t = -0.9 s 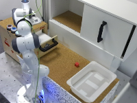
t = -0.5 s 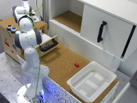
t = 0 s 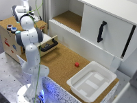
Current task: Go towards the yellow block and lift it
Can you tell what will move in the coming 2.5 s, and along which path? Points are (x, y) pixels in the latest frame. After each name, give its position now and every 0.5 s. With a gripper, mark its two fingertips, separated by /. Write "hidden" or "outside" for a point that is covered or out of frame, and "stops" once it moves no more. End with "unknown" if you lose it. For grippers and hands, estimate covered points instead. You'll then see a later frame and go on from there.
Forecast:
gripper: (30, 24)/(23, 25) (30, 24)/(23, 25) (28, 24)/(25, 25) (29, 21)/(26, 22) (32, 21)/(29, 21) (32, 22)/(29, 21)

